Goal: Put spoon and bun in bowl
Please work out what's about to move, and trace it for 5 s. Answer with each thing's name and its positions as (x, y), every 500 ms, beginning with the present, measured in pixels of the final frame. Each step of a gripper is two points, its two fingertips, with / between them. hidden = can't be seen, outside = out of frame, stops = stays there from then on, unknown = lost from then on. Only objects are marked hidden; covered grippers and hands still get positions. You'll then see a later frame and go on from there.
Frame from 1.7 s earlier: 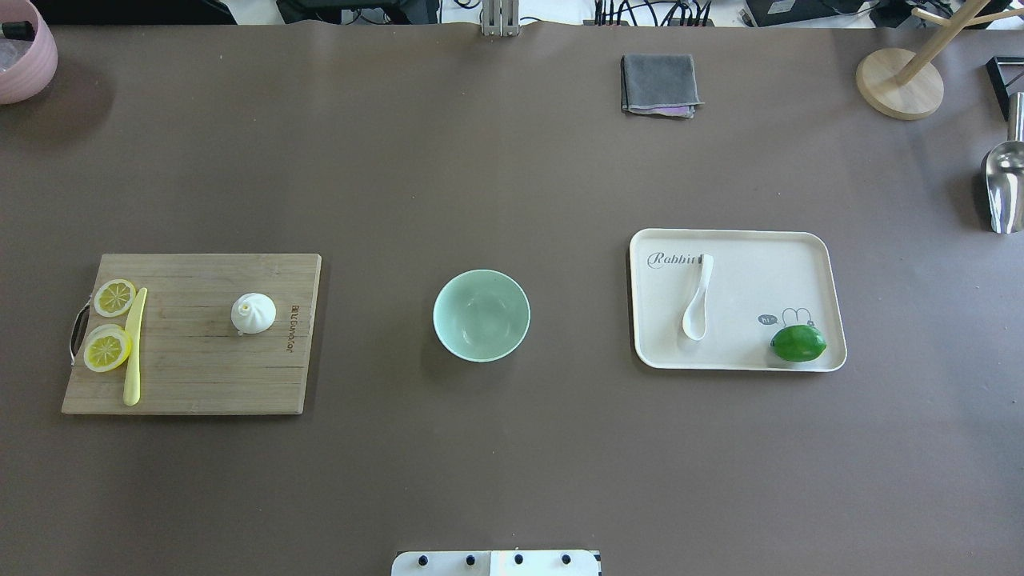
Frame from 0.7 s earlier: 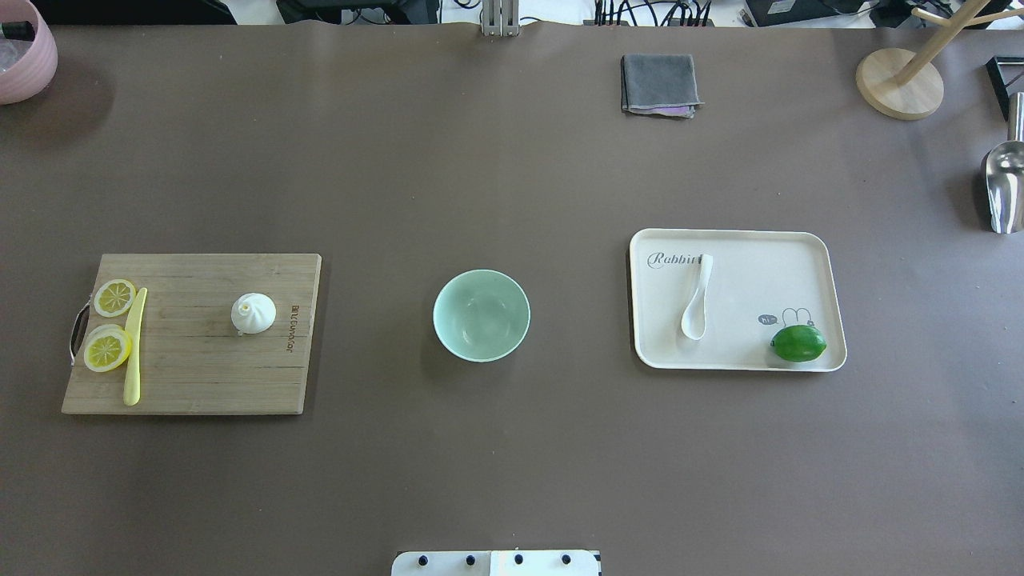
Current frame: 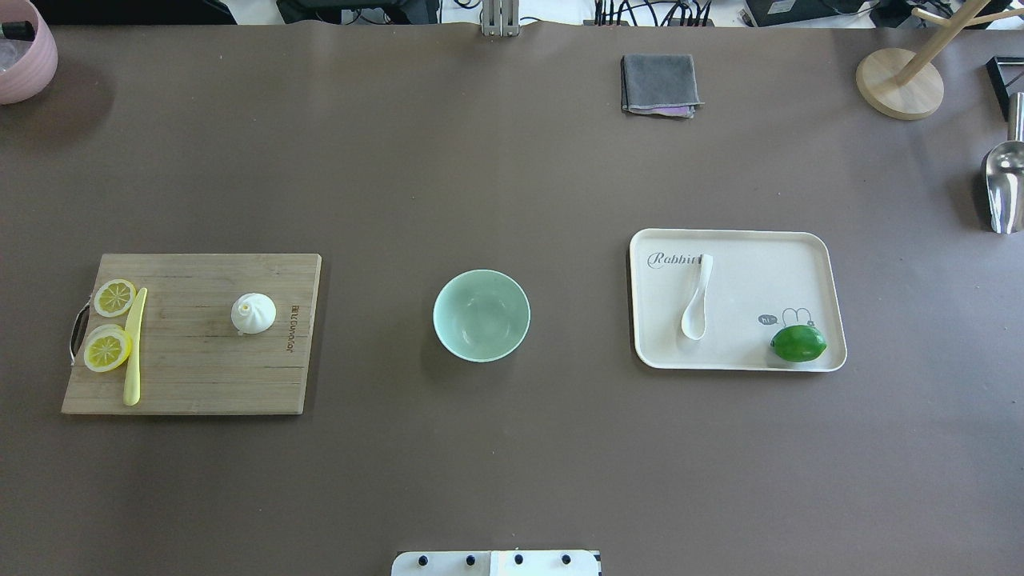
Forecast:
white ceramic spoon: (698, 301) (698, 301) (698, 301) (698, 301) (698, 301) (696, 301) (694, 301) (602, 287) (499, 283) (496, 291) (492, 299)
robot's left gripper: outside outside outside outside outside outside outside outside outside outside (20, 233)/(76, 232)
robot's right gripper: outside (907, 192)/(968, 198) (761, 232)/(819, 246) (705, 283)/(753, 294) (693, 290)/(724, 297) (688, 289)/(715, 294) (684, 286)/(695, 288) (597, 267)/(607, 271) (507, 263)/(517, 269) (494, 255)/(518, 270) (555, 246)/(612, 275)

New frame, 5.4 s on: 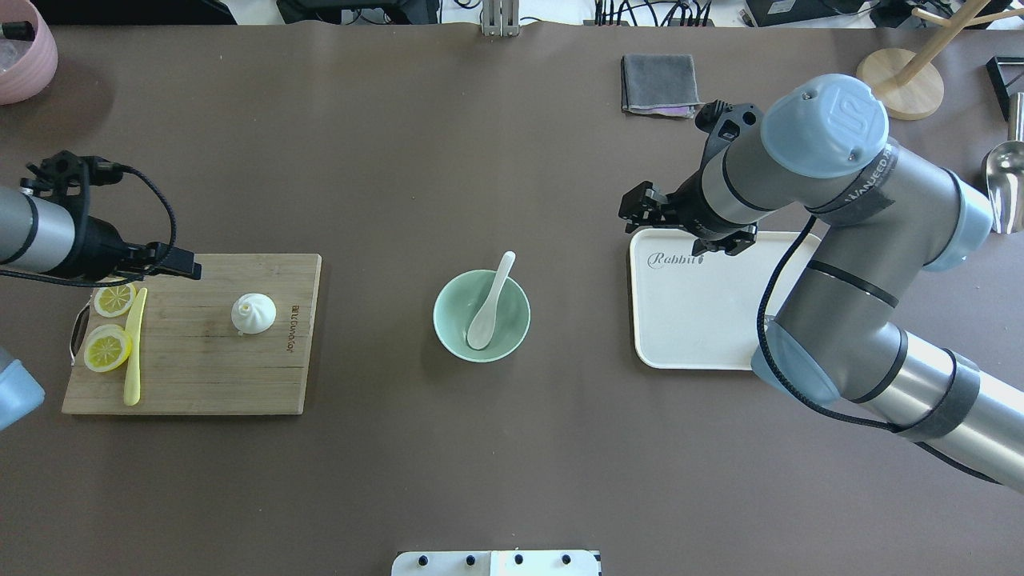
white steamed bun: (253, 314) (255, 314) (259, 315) (337, 295) (446, 298) (469, 326) stops
robot's left gripper: (144, 272)/(197, 271) (217, 295)/(266, 296) (250, 310)/(274, 310) (336, 285)/(345, 285) (438, 291)/(449, 290) (421, 300)/(478, 297) (294, 252)/(350, 259) (71, 197)/(124, 218) outside outside outside
robot's right gripper: (629, 227)/(690, 248) (669, 223)/(730, 240) (680, 227)/(741, 243) (687, 223)/(747, 240) (713, 219)/(774, 234) (724, 215)/(785, 231) (764, 202)/(827, 214) (888, 171)/(952, 178) (1022, 150)/outside outside outside

